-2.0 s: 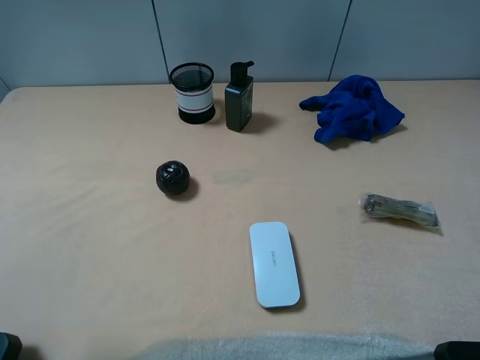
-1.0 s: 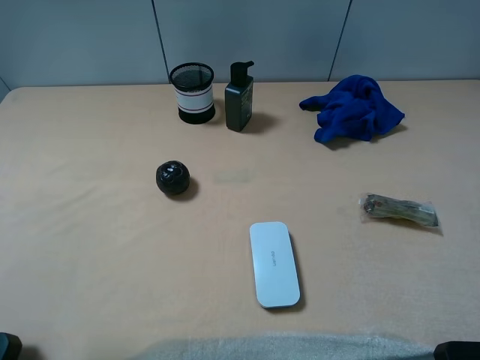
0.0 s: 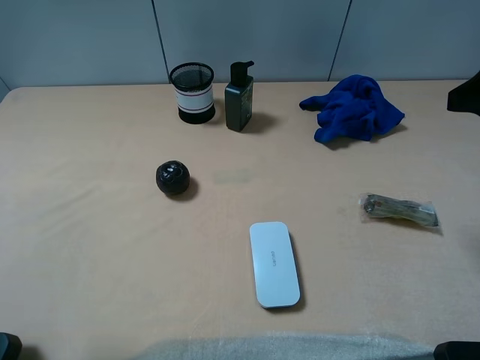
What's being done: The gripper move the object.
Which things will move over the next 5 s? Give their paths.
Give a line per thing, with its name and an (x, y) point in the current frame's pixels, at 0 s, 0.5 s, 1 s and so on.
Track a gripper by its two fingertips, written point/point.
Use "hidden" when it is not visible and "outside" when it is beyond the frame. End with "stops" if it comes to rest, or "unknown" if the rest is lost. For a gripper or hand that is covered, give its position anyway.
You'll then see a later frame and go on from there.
blue cloth: (354, 110) (354, 110) (354, 110) (354, 110) (354, 110) (354, 110) (353, 111) (353, 112) (353, 111) (355, 108) (362, 94)
black robot gripper: (448, 106)/(478, 101) (425, 84)/(468, 79) (402, 63)/(457, 56) (378, 61)/(433, 56) (358, 73)/(405, 71) (350, 86)/(393, 85) (343, 98)/(381, 98) (337, 109)/(369, 110) (343, 109)/(360, 110) (348, 105)/(356, 106) (358, 89)/(366, 90)

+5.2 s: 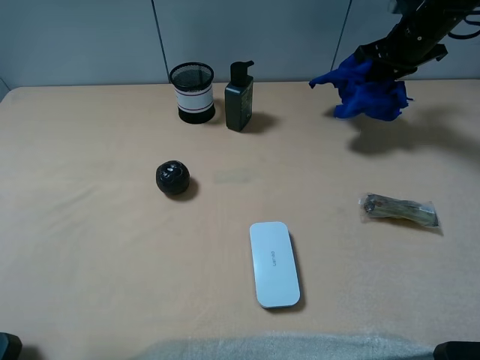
blue cloth: (365, 88) (374, 77) (370, 72) (364, 67) (312, 69) (238, 93) (175, 114) (106, 137) (61, 145) (62, 152) (75, 160)
black robot gripper: (363, 81)/(371, 83) (375, 70)/(382, 72) (370, 65)/(379, 66) (364, 60)/(373, 61) (312, 63)/(322, 63) (241, 83)/(251, 82) (179, 103)/(189, 101) (112, 126)/(122, 123) (66, 136)/(76, 132) (64, 147)/(73, 143) (74, 160)/(83, 155)

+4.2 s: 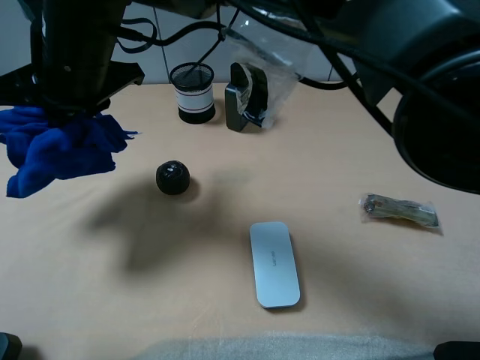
blue cloth: (54, 148) (67, 156) (80, 164) (88, 170) (89, 173) stops
black robot gripper: (59, 139)/(67, 135) (68, 152)/(77, 148) (78, 165)/(87, 160) (83, 175)/(98, 165) (81, 180)/(108, 161) (81, 181)/(119, 153) (89, 161)/(134, 130) (98, 141)/(149, 106) (100, 104)/(157, 65) (149, 78)/(208, 33) (250, 74)/(309, 25)

